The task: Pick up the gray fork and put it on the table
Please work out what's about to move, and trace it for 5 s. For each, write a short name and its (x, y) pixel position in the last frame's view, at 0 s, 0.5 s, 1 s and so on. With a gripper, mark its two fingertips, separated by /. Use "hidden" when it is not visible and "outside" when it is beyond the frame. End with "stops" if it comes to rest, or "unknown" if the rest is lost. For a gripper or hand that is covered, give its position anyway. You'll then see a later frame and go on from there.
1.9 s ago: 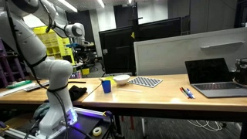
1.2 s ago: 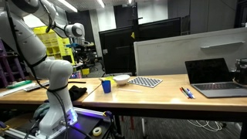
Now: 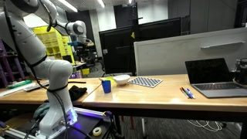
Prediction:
gripper: (86, 62)/(80, 61) (98, 54)/(92, 54) (104, 58)/(99, 58) (110, 60)/(105, 61) (115, 63)/(110, 63) (115, 69)/(110, 68) (122, 71)/(118, 70) (123, 77)/(118, 75) (118, 77)/(113, 75) (112, 80)/(108, 78) (108, 80)/(104, 78)

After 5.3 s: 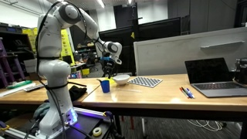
gray fork: (111, 81) (111, 81) (111, 81) (111, 81) (111, 81) (111, 81) (111, 81) (111, 81) (111, 77) (108, 71) (100, 70)
gripper: (109, 79)/(104, 77) (112, 75)/(107, 74) (114, 78)/(109, 76) (116, 79)/(111, 78) (116, 78)/(112, 77) (116, 80)/(111, 79) (113, 83)/(109, 82) (110, 83)/(109, 83) (111, 79)/(110, 79) (109, 72)/(108, 72) (101, 70)/(99, 70)

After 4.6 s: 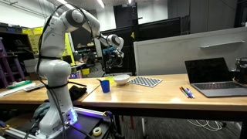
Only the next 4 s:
gray fork: (108, 69) (98, 70) (91, 74) (84, 77) (82, 81) (84, 84) (86, 86) (89, 87) (91, 88)
gripper: (108, 71)/(107, 71) (98, 71)/(97, 71) (85, 75)/(83, 75) (81, 78)/(79, 78) (81, 81)/(80, 81) (82, 85)/(80, 85) (83, 86)/(81, 86) (86, 86)/(80, 85) (89, 82)/(80, 81)

